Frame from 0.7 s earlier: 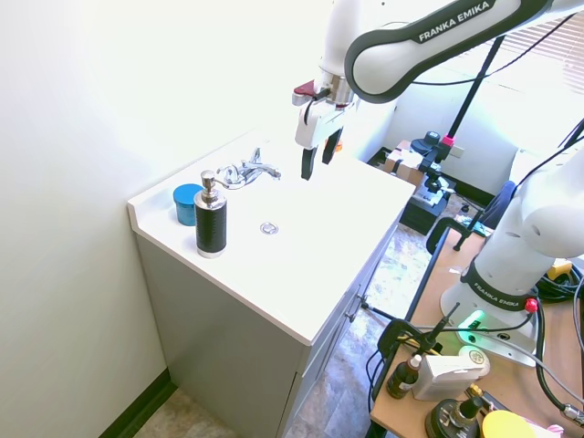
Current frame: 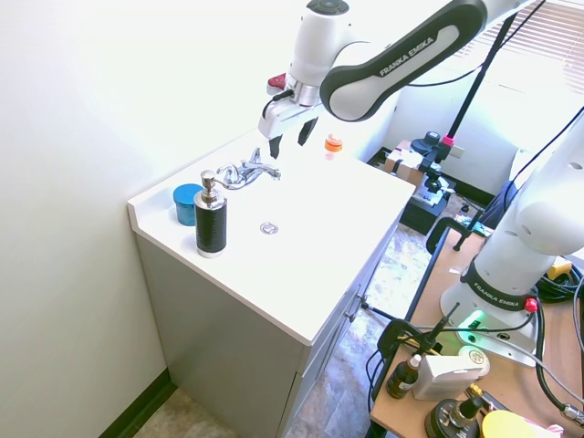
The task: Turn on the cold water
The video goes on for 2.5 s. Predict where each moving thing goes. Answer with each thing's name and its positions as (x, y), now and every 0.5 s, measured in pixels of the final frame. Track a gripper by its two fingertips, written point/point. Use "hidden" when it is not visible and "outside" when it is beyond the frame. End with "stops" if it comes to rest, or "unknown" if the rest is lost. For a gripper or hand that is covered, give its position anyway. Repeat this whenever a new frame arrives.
white robot gripper with black fingers: (275, 158)/(300, 145) (261, 144)/(287, 133) (257, 142)/(283, 132) (259, 144)/(286, 134) (268, 149)/(295, 139) (277, 153)/(305, 143)

